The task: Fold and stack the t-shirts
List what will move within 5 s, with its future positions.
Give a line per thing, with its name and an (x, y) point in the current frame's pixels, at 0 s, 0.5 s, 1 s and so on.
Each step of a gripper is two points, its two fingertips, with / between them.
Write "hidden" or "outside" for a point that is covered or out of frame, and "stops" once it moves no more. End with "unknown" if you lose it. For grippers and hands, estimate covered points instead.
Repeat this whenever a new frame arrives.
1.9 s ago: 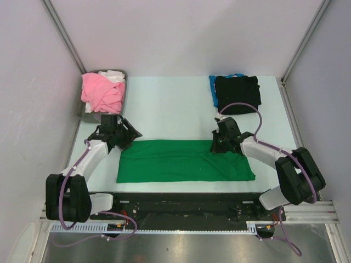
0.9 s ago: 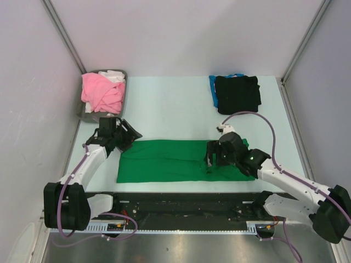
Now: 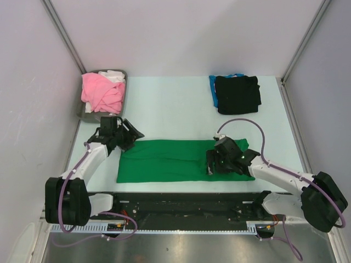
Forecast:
green t-shirt: (185, 161) (185, 161) (185, 161) (185, 160) (186, 159) (181, 155) (169, 148) (164, 140) stops
robot's left gripper: (134, 144)/(143, 135) (134, 143)/(142, 134) (135, 144)/(143, 135) (134, 142)/(143, 134) (134, 144)/(143, 136) (133, 143)/(142, 135) (132, 143)/(141, 135) (132, 143)/(141, 135) (132, 142)/(141, 134) (126, 144)/(137, 134) (116, 151)/(127, 137)
robot's right gripper: (207, 171)/(221, 169) (200, 180)/(213, 178) (235, 139)/(250, 147) (240, 140)/(250, 148) (243, 140)/(243, 140) (220, 121)/(220, 121) (189, 105)/(189, 105) (186, 92)/(186, 92) (176, 79)/(190, 82) (175, 92)/(190, 92) (148, 169)/(163, 167)

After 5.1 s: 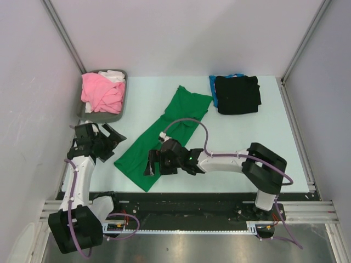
green t-shirt: (163, 139) (163, 139) (163, 139) (165, 139) (173, 140) (179, 139) (179, 139) (179, 139) (179, 139) (178, 138) (178, 136)
robot's left gripper: (114, 152)/(125, 138) (112, 153)/(123, 139) (112, 153)/(123, 140) (111, 154)/(122, 141) (115, 154)/(125, 141) (127, 153)/(139, 142) (129, 153)/(141, 142) (129, 152)/(141, 141) (130, 153)/(142, 142) stops
robot's right gripper: (145, 174)/(160, 173) (140, 182)/(154, 182) (145, 185)/(149, 185) (152, 186)/(152, 186) (182, 188)/(182, 188) (193, 181)/(205, 182) (206, 133)/(222, 140) (208, 118)/(221, 126) (198, 105)/(208, 113) (195, 106)/(195, 106) (185, 95)/(185, 95)

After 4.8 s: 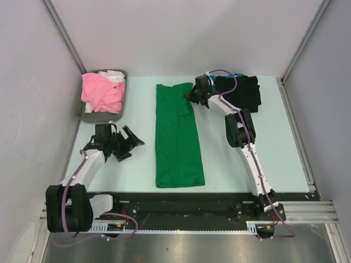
green t-shirt: (178, 136) (177, 135) (177, 135) (177, 135) (177, 135) (177, 135) (177, 135) (176, 130) (175, 126) (175, 121) (174, 116)
robot's left gripper: (132, 154)/(143, 143) (134, 152)/(146, 142) (150, 174)/(162, 167) (155, 180)/(166, 173) (160, 178)/(163, 176) (161, 177)/(161, 177) (160, 178)/(160, 178) (161, 173)/(161, 173) (163, 155)/(163, 155) (160, 135)/(160, 135) (158, 128)/(158, 128)
robot's right gripper: (187, 98)/(187, 98) (186, 87)/(196, 96) (205, 101)/(217, 108) (197, 151)/(212, 154) (199, 168)/(215, 170) (196, 173)/(207, 175) (198, 177)/(198, 177) (198, 171)/(198, 171) (199, 150)/(199, 150) (190, 125)/(190, 125) (191, 121)/(191, 121)

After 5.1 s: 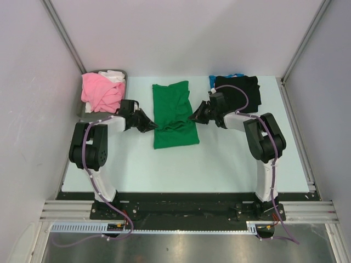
green t-shirt: (174, 116) (174, 113) (174, 113) (174, 113) (174, 113) (174, 113) (172, 116) (175, 124) (180, 132) (180, 130) (180, 127)
robot's left gripper: (158, 126)/(158, 126) (150, 116)/(159, 105) (147, 131)/(157, 120) (150, 144)/(160, 134) (158, 140)/(159, 139) (159, 140)/(159, 140) (158, 144)/(158, 144) (157, 169)/(157, 169) (156, 152)/(156, 152) (161, 127)/(161, 127) (162, 115)/(162, 115)
robot's right gripper: (190, 118)/(190, 118) (183, 96)/(193, 104) (193, 104)/(204, 112) (193, 128)/(206, 133) (192, 127)/(204, 132) (192, 133)/(196, 134) (192, 138)/(192, 138) (195, 169)/(195, 169) (198, 148)/(198, 148) (200, 128)/(200, 128) (198, 114)/(198, 114)

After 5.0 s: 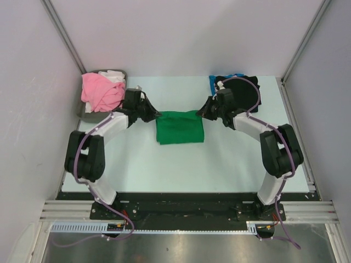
robot's left gripper: (161, 115)/(161, 115) (152, 115)/(163, 104) (142, 130)/(155, 120) (136, 152)/(149, 142) (136, 154)/(148, 143) (143, 155)/(155, 145) (160, 146)/(178, 150) (170, 141)/(177, 156) (176, 130)/(181, 144) (176, 132)/(176, 132) (173, 129)/(173, 129)
robot's right gripper: (198, 114)/(198, 114) (194, 101)/(207, 108) (167, 112)/(184, 100) (185, 145)/(192, 128) (186, 157)/(189, 140) (185, 155)/(190, 139) (205, 127)/(224, 121) (207, 136)/(224, 134) (217, 130)/(232, 133) (214, 129)/(229, 133) (216, 123)/(226, 133)

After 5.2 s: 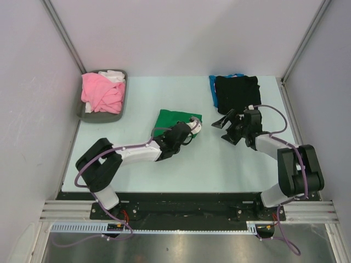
green t-shirt: (177, 127) (177, 128) (177, 129) (178, 131) (185, 125) (201, 105) (210, 89) (216, 85) (223, 82) (232, 78) (235, 76)
robot's left gripper: (173, 128)/(173, 128) (173, 132)/(173, 132) (173, 134)/(173, 134) (174, 133)/(174, 133) (175, 135)/(175, 135) (169, 138)/(186, 146) (167, 148)/(184, 156) (171, 151)/(187, 158) (172, 153)/(188, 161) stops
robot's right gripper: (213, 124)/(222, 136) (199, 127)/(203, 140) (193, 124)/(196, 138) (189, 118)/(192, 132) (191, 124)/(191, 124) (206, 88)/(206, 88) (207, 77)/(208, 77) (222, 73)/(223, 74) (225, 68)/(225, 68) (236, 60)/(236, 60) (241, 63)/(242, 63)

